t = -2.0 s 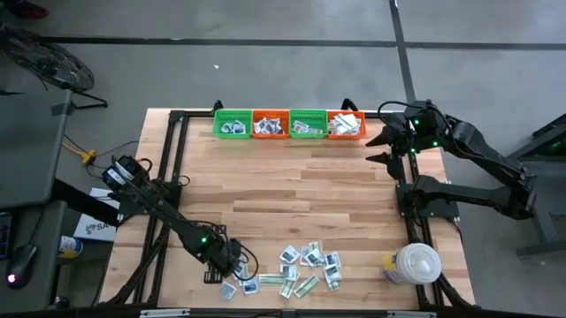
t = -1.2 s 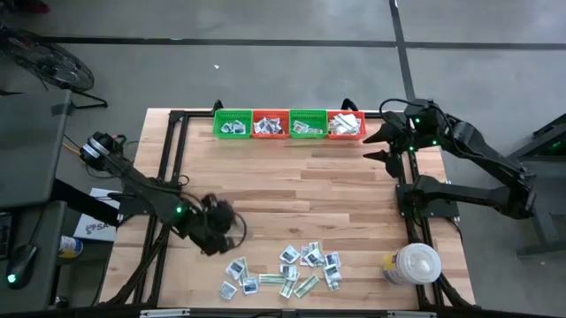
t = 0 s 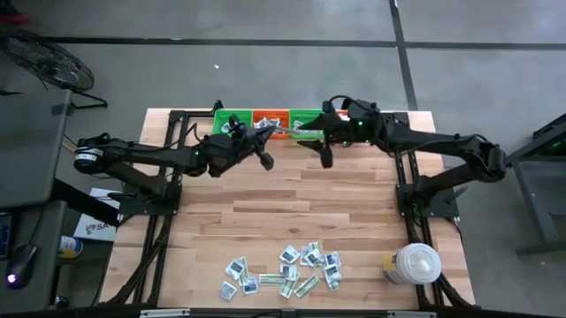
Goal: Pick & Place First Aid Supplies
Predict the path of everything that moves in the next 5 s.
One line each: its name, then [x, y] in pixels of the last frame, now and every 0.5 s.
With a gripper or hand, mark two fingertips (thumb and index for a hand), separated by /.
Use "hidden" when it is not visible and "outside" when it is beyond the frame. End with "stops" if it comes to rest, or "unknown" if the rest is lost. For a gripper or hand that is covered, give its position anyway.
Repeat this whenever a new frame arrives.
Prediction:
long bandage packet: [284, 130] [285, 131] [286, 132] [307, 122] [328, 112] [341, 109] [342, 120] stops
robot's left gripper: [275, 127]/[275, 127] [275, 127]/[275, 127] [276, 129]/[276, 129] [274, 126]/[278, 132] [255, 112]/[263, 122] [259, 102]/[264, 113] [254, 97]/[258, 108] [254, 101]/[257, 112] [255, 103]/[258, 115] [256, 106]/[259, 117] [266, 141]/[266, 153]
robot's right gripper: [298, 141]/[299, 128] [293, 136]/[294, 128] [293, 132]/[293, 132] [297, 130]/[297, 130] [328, 114]/[328, 114] [350, 111]/[350, 111] [345, 122]/[345, 122] [350, 121]/[350, 121] [347, 122]/[354, 121] [348, 110]/[357, 109] [349, 124]/[356, 118]

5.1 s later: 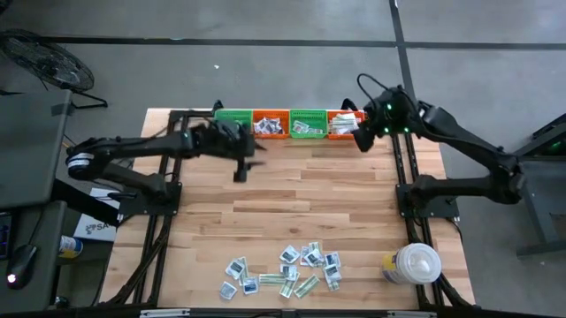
robot's left gripper: [268, 152]/[266, 164] [276, 199]/[275, 211] [287, 235]/[284, 247] [292, 250]/[285, 259] [288, 253]/[280, 261] [285, 254]/[282, 257] [281, 255]/[281, 255] [285, 253]/[282, 256] [294, 248]/[289, 254] [294, 248]/[288, 254] [289, 249]/[289, 249]
robot's right gripper: [350, 131]/[357, 125] [357, 158]/[362, 148] [358, 177]/[361, 166] [360, 186]/[362, 174] stops

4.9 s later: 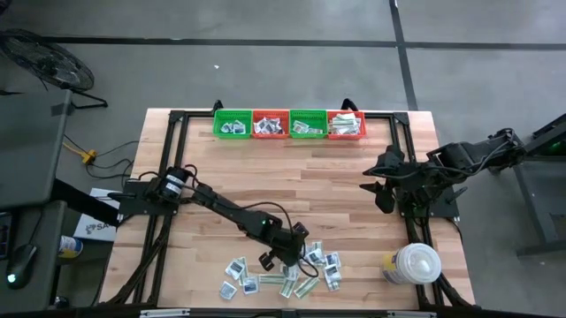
small white ointment packet: [305, 255] [305, 254] [304, 245] stops
hand on the left: outside outside outside outside outside outside [227, 308]/[234, 292] [232, 294]/[241, 278] [236, 290]/[245, 275] [237, 305]/[243, 290] outside
robot's left gripper: [290, 249]/[290, 250] [289, 249]/[289, 249] [288, 240]/[288, 240] [291, 234]/[291, 234] [288, 196]/[288, 196] [277, 149]/[277, 149] [264, 116]/[264, 116] [266, 116]/[266, 116] [270, 117]/[270, 118] [270, 114]/[265, 118] [277, 127]/[273, 133]
robot's right gripper: [360, 186]/[363, 175] [360, 186]/[363, 175] [353, 189]/[356, 178] [347, 195]/[350, 183] [349, 190]/[352, 178] [349, 179]/[353, 167] [349, 168]/[355, 157] [349, 158]/[356, 148] [349, 155]/[357, 145] [349, 156]/[356, 146] [350, 164]/[355, 153]

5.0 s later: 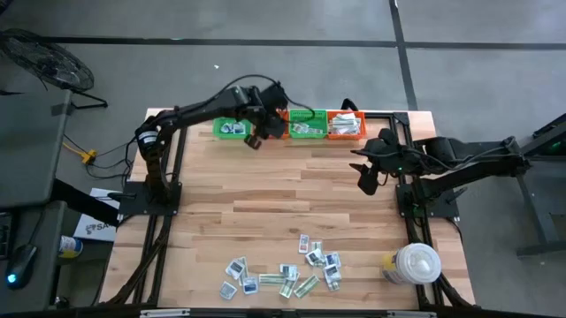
small white ointment packet: [304, 243] [304, 243] [304, 243] [304, 243] [304, 243] [304, 243] [304, 243] [304, 243] [303, 240] [302, 222] [301, 178]
robot's left gripper: [277, 127]/[273, 133] [284, 172]/[280, 179] [300, 219]/[297, 227] [306, 230]/[302, 239] [309, 226]/[305, 236] [309, 227]/[307, 237] [306, 229]/[304, 239] [300, 234]/[299, 240] [299, 239]/[298, 239] [299, 213]/[299, 213] [285, 162]/[285, 162]
robot's right gripper: [350, 164]/[355, 153] [361, 173]/[364, 161] [368, 183]/[368, 171] stops

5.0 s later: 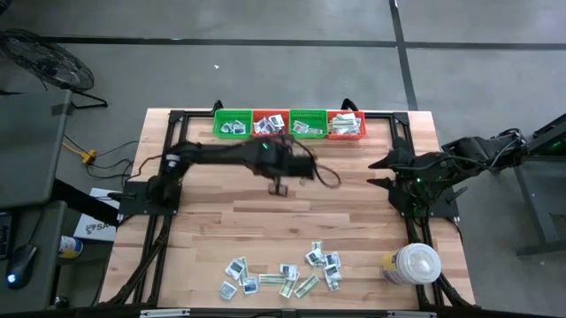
small white ointment packet: [301, 178] hidden [284, 112] [302, 109] [315, 106] [323, 106] [331, 105] [331, 105] [332, 108] [319, 117] [314, 123]
robot's left gripper: [285, 162]/[285, 162] [258, 112]/[258, 112] [280, 106]/[280, 106] [301, 103]/[301, 103] [320, 99]/[320, 99] [329, 98]/[329, 98] [330, 100]/[330, 100] [330, 100]/[330, 100] [306, 76]/[307, 83] [266, 82]/[264, 91] [259, 113]/[255, 121]
robot's right gripper: [367, 181]/[368, 169] [366, 168]/[370, 156] [367, 157]/[373, 146] [355, 140]/[364, 131] [332, 117]/[340, 111] [328, 111]/[336, 106] [329, 110]/[334, 107] [331, 109]/[332, 109] [333, 112]/[333, 112] [320, 119]/[320, 119] [309, 122]/[309, 122]

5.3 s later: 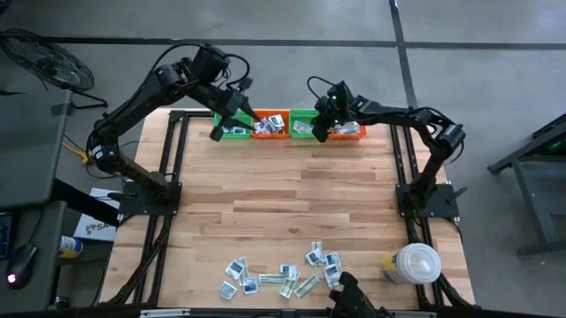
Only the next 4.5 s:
robot's left gripper: [260, 122]/[256, 130] [260, 123]/[256, 131] [270, 150]/[265, 157] [290, 184]/[287, 191] [305, 217]/[303, 225] [312, 232]/[308, 245] [313, 239]/[310, 251] [313, 250]/[309, 262] [310, 249]/[310, 261] [308, 256]/[310, 267]
robot's right gripper: [310, 122]/[311, 121] [315, 122]/[317, 118] [335, 144]/[337, 140] [346, 174]/[347, 169] [351, 188]/[352, 183] [354, 203]/[354, 197] [359, 214]/[358, 208] [360, 217]/[360, 211] stops

